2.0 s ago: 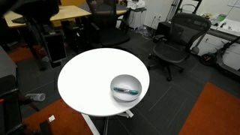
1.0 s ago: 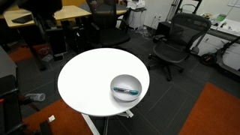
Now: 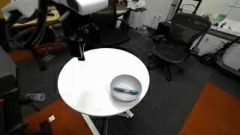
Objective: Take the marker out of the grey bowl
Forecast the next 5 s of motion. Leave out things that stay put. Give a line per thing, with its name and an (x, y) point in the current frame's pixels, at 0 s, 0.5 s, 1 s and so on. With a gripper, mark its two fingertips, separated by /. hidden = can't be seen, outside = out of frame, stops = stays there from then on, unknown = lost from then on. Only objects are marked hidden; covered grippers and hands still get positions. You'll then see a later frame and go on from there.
gripper: (83, 59)/(87, 42) (93, 67)/(100, 51) (112, 75)/(116, 60) (124, 83)/(127, 68) (128, 87)/(130, 73) (129, 91)/(130, 78) (130, 95)/(131, 82) (132, 97)/(132, 84) (131, 97)/(132, 85) (131, 93)/(132, 89) (132, 93)/(132, 90)

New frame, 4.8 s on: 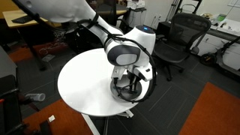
teal-capped marker: (126, 90) (129, 85) (123, 74) (116, 63) (109, 54) (103, 51) (102, 52) (102, 52) (102, 55) (103, 57) (103, 58)
gripper: (131, 93)/(131, 90) (135, 88)/(135, 86) (133, 75)/(133, 72) (124, 62)/(124, 60) (115, 55)/(114, 53) (109, 52)/(108, 50) (107, 53)/(107, 52) (107, 54)/(107, 53) (106, 57)/(107, 55) (107, 59)/(108, 58) (108, 59)/(110, 54)

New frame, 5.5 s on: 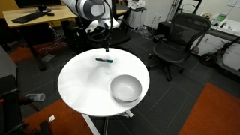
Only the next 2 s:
gripper: (108, 52)/(110, 45) (103, 47)/(104, 40) (95, 44)/(96, 37) (88, 47)/(89, 38) (87, 52)/(87, 42)

